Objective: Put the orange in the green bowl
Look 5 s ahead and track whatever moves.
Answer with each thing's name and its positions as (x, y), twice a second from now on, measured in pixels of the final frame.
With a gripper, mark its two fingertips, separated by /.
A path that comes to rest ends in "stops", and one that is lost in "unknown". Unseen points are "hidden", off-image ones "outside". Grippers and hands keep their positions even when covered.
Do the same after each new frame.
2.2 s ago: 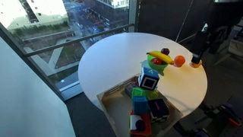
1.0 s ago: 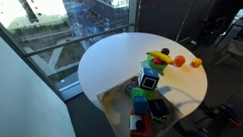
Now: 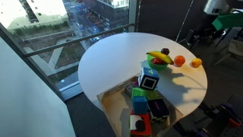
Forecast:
gripper: (207, 46)/(190, 49) (206, 50)/(190, 53) (202, 48)/(189, 53) (196, 44)/(187, 51) (195, 44)/(187, 51) (195, 45)/(187, 52) (193, 48)/(187, 55) (189, 50)/(183, 56) (186, 52)/(180, 58) (186, 54)/(180, 60) (185, 55)/(179, 61)

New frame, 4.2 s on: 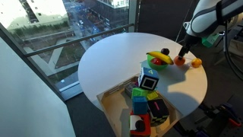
orange: (179, 61) (179, 61) (179, 61) (179, 61) (179, 59) (180, 54) (179, 48) (176, 42) (170, 46) (166, 50) (164, 53)
gripper: (186, 53)/(180, 59) (186, 55)/(180, 60) (185, 56)/(179, 62) (185, 57)/(179, 63) (184, 58)/(179, 62) (185, 53)/(180, 57) (186, 46)/(180, 50) (182, 40)/(176, 44) (175, 42)/(169, 47) (170, 49)/(164, 54) (168, 53)/(163, 59)

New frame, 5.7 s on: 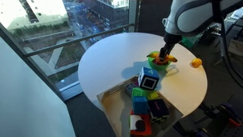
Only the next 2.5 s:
gripper: (167, 55)/(162, 61) (168, 54)/(161, 62) (168, 54)/(161, 61) (169, 52)/(161, 59) (176, 50)/(166, 56) (190, 47)/(179, 54)

